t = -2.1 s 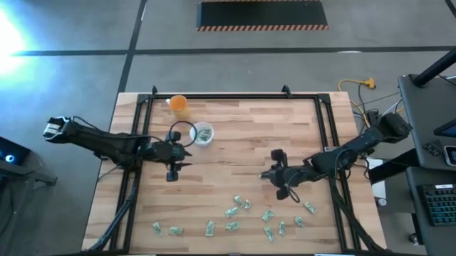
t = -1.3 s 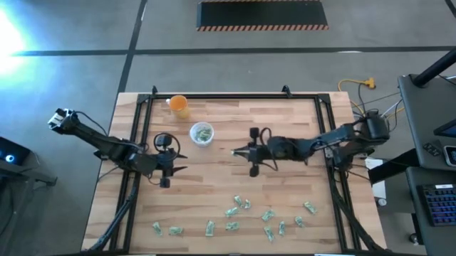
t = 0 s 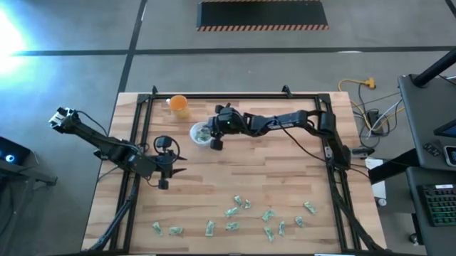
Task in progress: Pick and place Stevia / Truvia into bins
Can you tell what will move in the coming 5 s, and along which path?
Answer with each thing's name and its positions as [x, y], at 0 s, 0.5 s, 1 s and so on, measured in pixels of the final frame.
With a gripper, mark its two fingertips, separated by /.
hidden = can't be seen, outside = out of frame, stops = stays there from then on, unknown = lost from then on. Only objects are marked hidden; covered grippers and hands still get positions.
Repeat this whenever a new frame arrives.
robot's left gripper: [186, 160]/[186, 167] [187, 162]/[187, 169] [185, 185]/[184, 192] [181, 205]/[180, 212] [185, 225]/[184, 231] [178, 227]/[177, 232] [178, 227]/[178, 232] [178, 228]/[178, 233] [176, 227]/[176, 228] [195, 207]/[195, 207] [209, 160]/[209, 161]
robot's right gripper: [203, 129]/[204, 127] [209, 133]/[210, 127] [236, 159]/[234, 155] [254, 165]/[253, 162] [260, 163]/[259, 160] stops

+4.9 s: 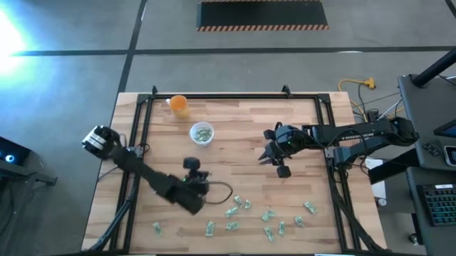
green sweetener packet: [268, 215] [268, 215] [268, 215] [268, 215] [268, 215] [268, 215] [268, 215] [268, 215] [268, 215] [269, 213] [264, 201]
robot's left gripper: [208, 171]/[208, 172] [207, 137]/[207, 138] [200, 131]/[200, 132] [203, 131]/[204, 133] [201, 127]/[203, 134] [200, 133]/[202, 141] stops
robot's right gripper: [260, 163]/[259, 161] [260, 164]/[259, 161] [260, 164]/[259, 161] [260, 164]/[259, 161] [261, 167]/[261, 164] [271, 186]/[270, 184] [268, 206]/[267, 204] [267, 216]/[265, 211] [270, 215]/[268, 210] [271, 213]/[270, 210] [267, 203]/[267, 203]

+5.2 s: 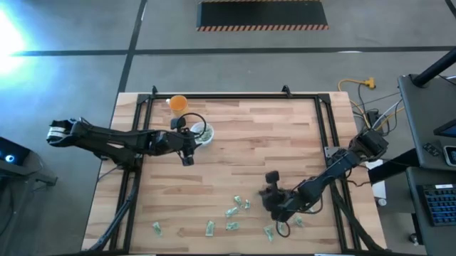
green sweetener packet: [261, 193] [242, 168] [224, 143] [211, 134] [205, 132] stops
robot's left gripper: [199, 134]/[201, 142] [190, 136]/[192, 144] [185, 145]/[187, 153] [186, 146]/[187, 154] [184, 146]/[186, 155] [185, 147]/[186, 155] [186, 161]/[185, 169] [176, 194]/[175, 202] [171, 224]/[172, 231] [169, 230]/[169, 239] [162, 231]/[163, 239]
robot's right gripper: [259, 192]/[259, 192] [238, 164]/[238, 164] [224, 141]/[224, 141] [217, 132]/[217, 132] [205, 129]/[205, 129] [204, 130]/[205, 128] [214, 139]/[213, 132] [234, 158]/[231, 153] [238, 162]/[236, 157] [242, 168]/[239, 164] [243, 171]/[240, 167]

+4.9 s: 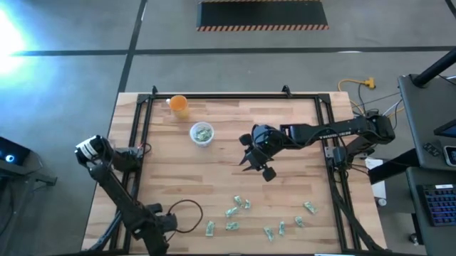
robot's left gripper: [162, 231]/[163, 239] [158, 225]/[159, 234] [160, 221]/[161, 229] [155, 222]/[156, 230] [155, 220]/[156, 228] [156, 221]/[156, 228] [161, 219]/[161, 219] [196, 183]/[196, 183] [198, 138]/[198, 138] [202, 127]/[202, 127] [202, 127]/[202, 129]

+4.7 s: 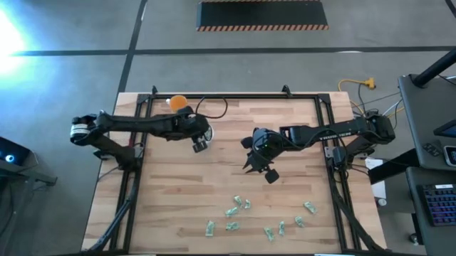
green sweetener packet: [247, 205] [247, 205] [247, 205] [247, 205] [248, 204] [249, 202] [245, 192] [238, 175] [220, 147] [209, 134] [202, 130]
robot's left gripper: [202, 128]/[202, 128] [201, 125]/[203, 131] [205, 140]/[206, 147] [199, 140]/[201, 147] [195, 140]/[197, 147] [199, 143]/[200, 150] [203, 147]/[204, 155] [202, 154]/[203, 162] [196, 174]/[196, 182] [197, 185]/[196, 193] [194, 191]/[193, 199]
robot's right gripper: [246, 173]/[244, 170] [246, 173]/[244, 170] [252, 204]/[250, 201] [248, 206]/[246, 203] [250, 205]/[248, 203] [251, 203]/[250, 200] [250, 201]/[250, 201] [237, 174]/[237, 174] [220, 146]/[220, 146] [206, 134]/[206, 134] [200, 130]/[200, 129]

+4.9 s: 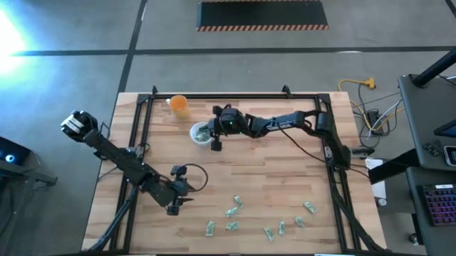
robot's left gripper: [195, 191]/[194, 198] [196, 192]/[195, 200] [203, 208]/[200, 215] [212, 221]/[208, 228] [214, 225]/[210, 232] [214, 225]/[210, 231] [213, 224]/[212, 226] [215, 182]/[215, 183] [207, 137]/[207, 138] [204, 127]/[205, 128] [203, 125]/[206, 130]
robot's right gripper: [200, 130]/[200, 130] [203, 135]/[203, 129] [229, 158]/[227, 152] [253, 172]/[251, 167] [265, 170]/[264, 165] stops

